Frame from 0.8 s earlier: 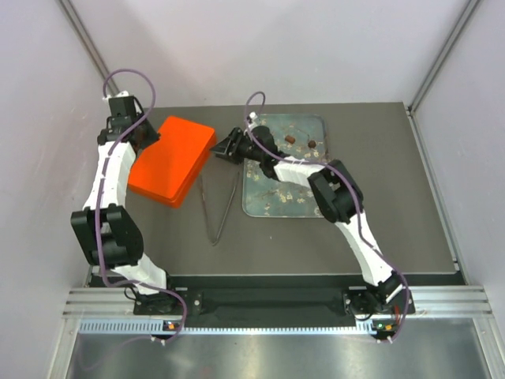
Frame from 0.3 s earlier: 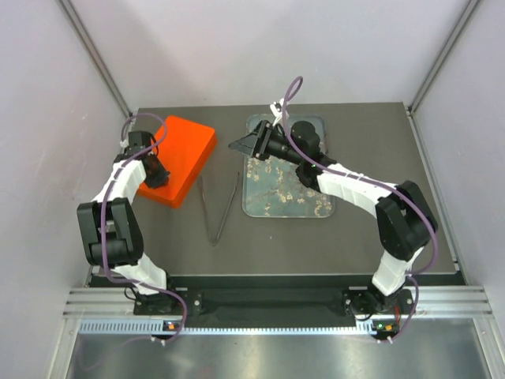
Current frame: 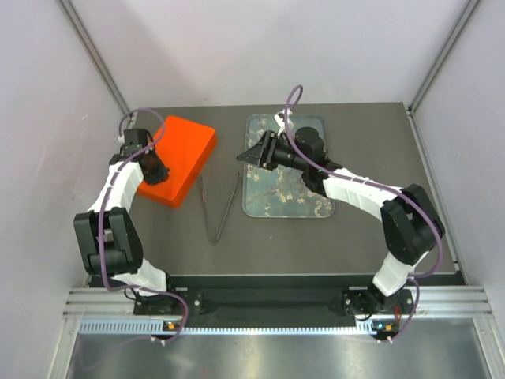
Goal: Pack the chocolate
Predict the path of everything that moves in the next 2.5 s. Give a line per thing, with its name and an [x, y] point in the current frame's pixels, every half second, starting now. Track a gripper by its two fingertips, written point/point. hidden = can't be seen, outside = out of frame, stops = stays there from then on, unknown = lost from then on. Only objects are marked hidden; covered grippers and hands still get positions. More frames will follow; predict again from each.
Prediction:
robot's left gripper: [165, 179]/[167, 178] [164, 152]/[166, 151] [164, 136]/[166, 135] [164, 131]/[166, 130] [199, 140]/[220, 134] [214, 161]/[233, 162]
robot's right gripper: [237, 157]/[244, 159] [251, 161]/[258, 161] [248, 169]/[256, 170] [249, 163]/[263, 163] [284, 149]/[308, 147] [310, 166]/[338, 168]

